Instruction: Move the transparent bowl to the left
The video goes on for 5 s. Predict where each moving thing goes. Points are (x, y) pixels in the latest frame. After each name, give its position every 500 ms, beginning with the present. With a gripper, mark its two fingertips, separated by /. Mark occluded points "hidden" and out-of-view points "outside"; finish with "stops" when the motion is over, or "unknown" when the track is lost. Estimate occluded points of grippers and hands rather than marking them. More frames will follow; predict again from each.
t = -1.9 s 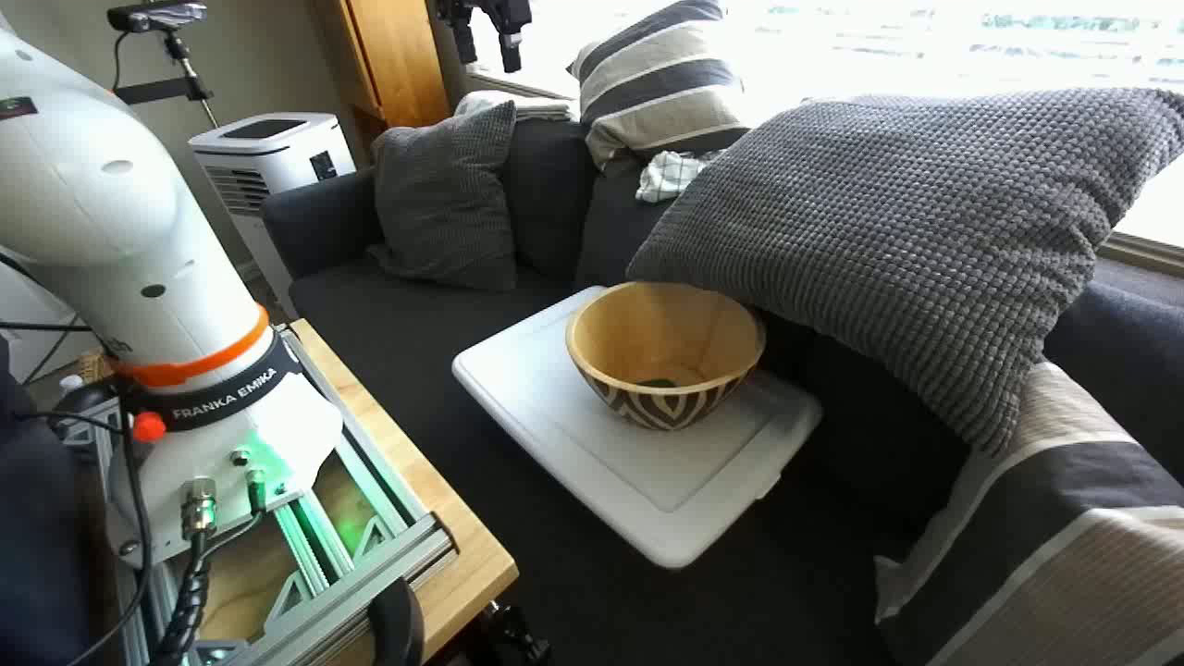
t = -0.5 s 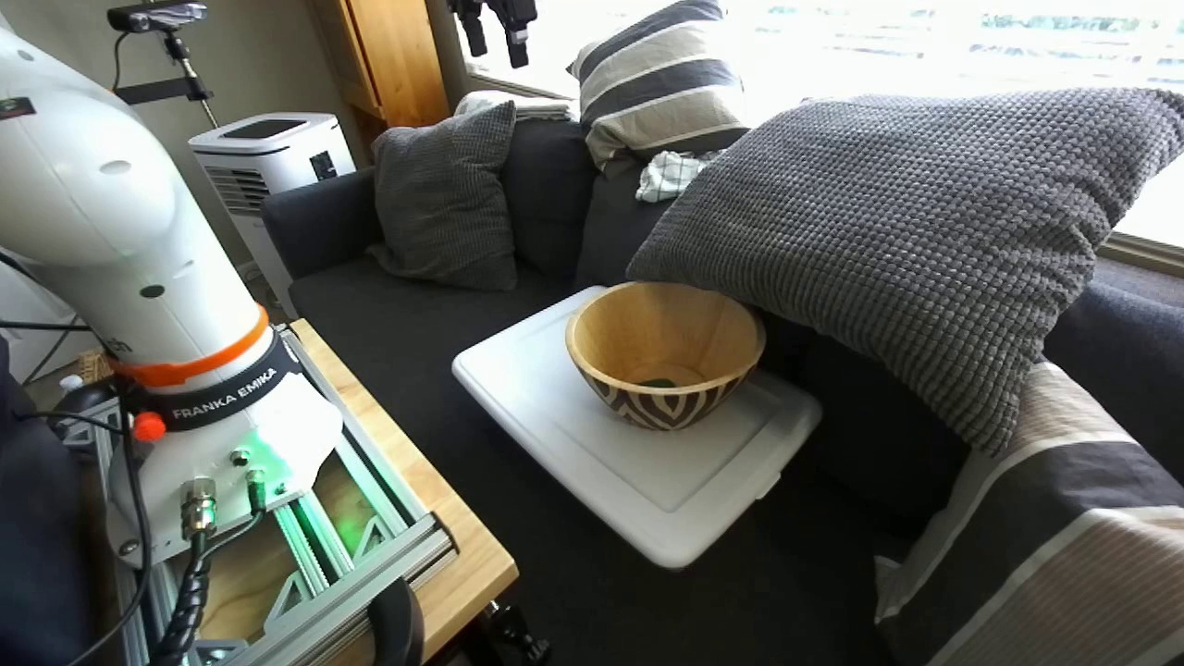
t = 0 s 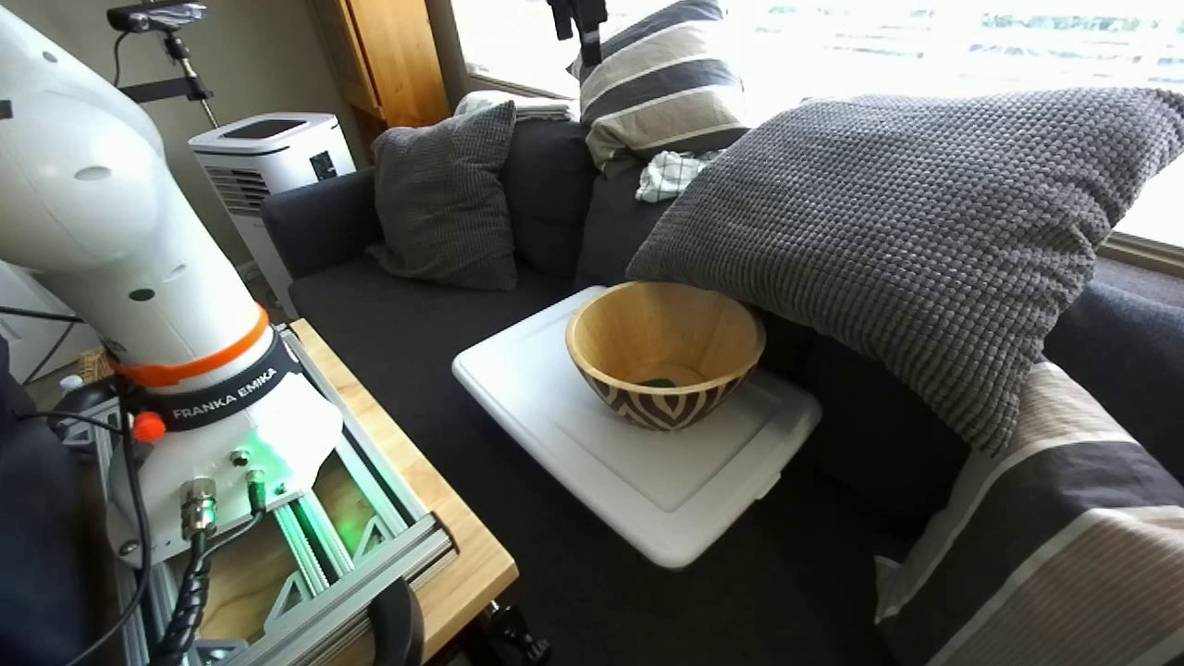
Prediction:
gripper: (595, 65)/(569, 43) (695, 153)/(685, 114) (752, 264)/(768, 211) (781, 343)/(817, 291) (792, 402)/(833, 353) (796, 407)/(835, 357) (796, 484)/(834, 436) (784, 513)/(820, 469) (762, 536)/(797, 495) (760, 535)/(795, 496) (751, 525)/(783, 486)

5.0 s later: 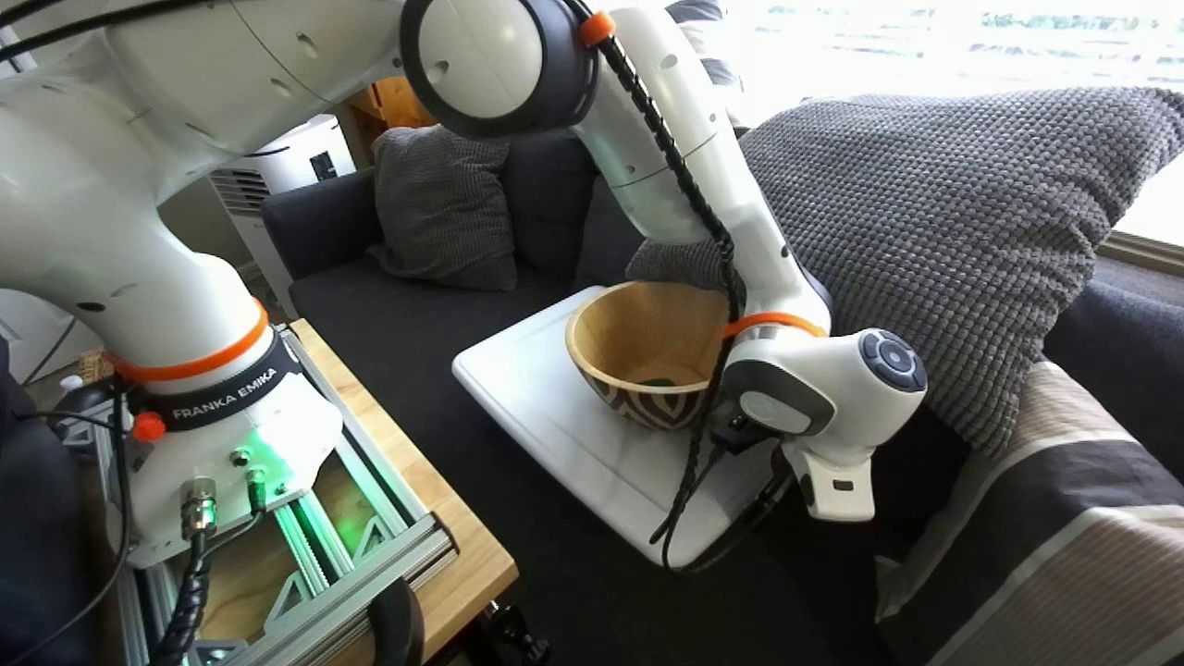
clear plastic bin with white lid: (635, 427) (634, 427) (627, 424) (606, 408) (583, 389) (562, 370) (546, 357) (544, 355) (540, 352) (530, 343) (517, 332)
wooden bowl with zebra pattern: (664, 355) (663, 355) (653, 352) (629, 339) (602, 323) (575, 307) (557, 296) (555, 294) (550, 291) (539, 284) (523, 273)
gripper: (751, 525)/(783, 486) (741, 546)/(771, 507) (713, 545)/(744, 508) (674, 535)/(705, 500) (646, 508)/(672, 474) (619, 480)/(643, 446) (598, 461)/(619, 428) (598, 460)/(619, 427) (599, 460)/(619, 426) (589, 448)/(606, 413) (571, 430)/(583, 395)

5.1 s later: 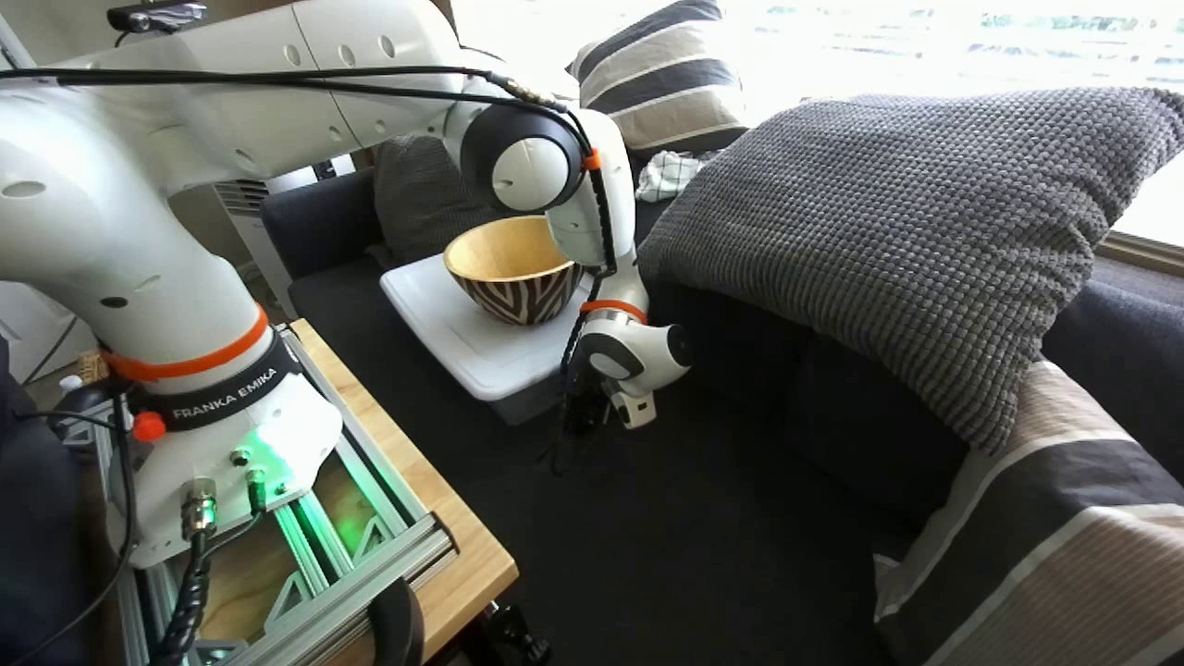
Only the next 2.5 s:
gripper: (567, 427)/(578, 392) (565, 426)/(574, 391) (595, 425)/(607, 389) (623, 436)/(630, 394) (588, 415)/(585, 377) (581, 380)/(565, 352)

